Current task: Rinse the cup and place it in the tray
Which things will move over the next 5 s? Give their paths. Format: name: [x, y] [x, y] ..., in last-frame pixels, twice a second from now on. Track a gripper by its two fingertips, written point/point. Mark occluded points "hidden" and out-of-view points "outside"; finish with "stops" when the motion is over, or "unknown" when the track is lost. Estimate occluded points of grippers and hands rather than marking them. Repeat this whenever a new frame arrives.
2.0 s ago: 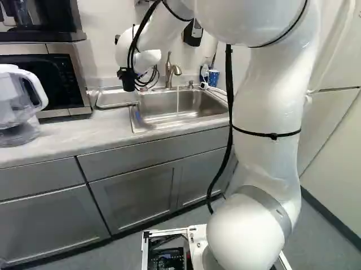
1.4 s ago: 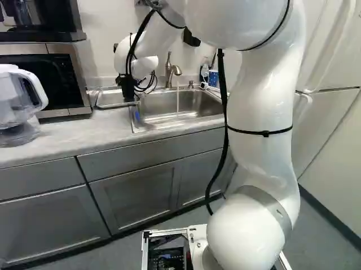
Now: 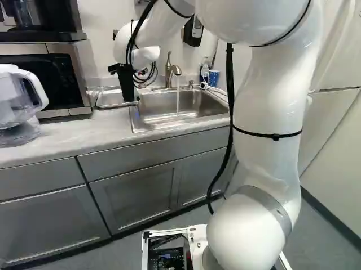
black two-finger gripper: [112, 72]/[143, 68] [112, 65]/[143, 62] [119, 59]/[151, 56] [128, 55]/[161, 52] [138, 53]/[171, 50] [147, 53]/[181, 50] [152, 48]/[187, 47] [155, 46]/[190, 45] stops

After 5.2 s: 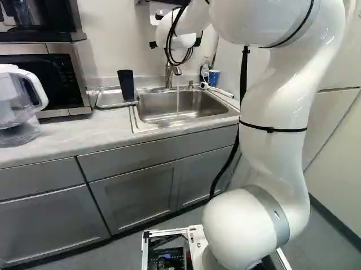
black two-finger gripper: [155, 48]/[191, 46] [154, 48]/[190, 46] [152, 48]/[188, 46] [151, 48]/[188, 46] [151, 48]/[188, 46] [151, 50]/[187, 46] [151, 51]/[186, 47] stops

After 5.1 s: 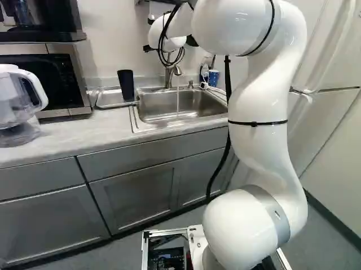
black two-finger gripper: [149, 52]/[183, 47] [149, 54]/[183, 49] [149, 56]/[183, 51] [148, 56]/[183, 51] [146, 55]/[181, 50] [143, 55]/[178, 51] [142, 57]/[176, 54] [142, 62]/[177, 59] [145, 68]/[180, 65] [152, 74]/[187, 71] [158, 80]/[194, 77]

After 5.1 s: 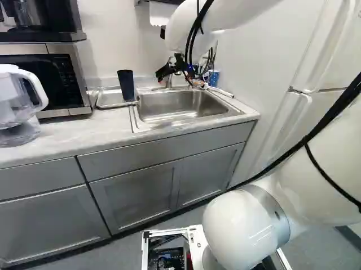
dark blue cup: [126, 86] [127, 84] [129, 83] [130, 82] [133, 79] [135, 77] [138, 75] [141, 74] stops

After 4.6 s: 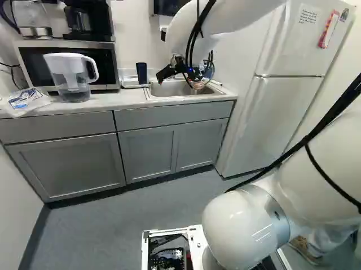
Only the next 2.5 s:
black two-finger gripper: [160, 83]/[196, 79] [163, 88]/[199, 84] [166, 94]/[205, 90] [171, 103]/[211, 99] [176, 111]/[217, 108] [180, 118]/[222, 116]

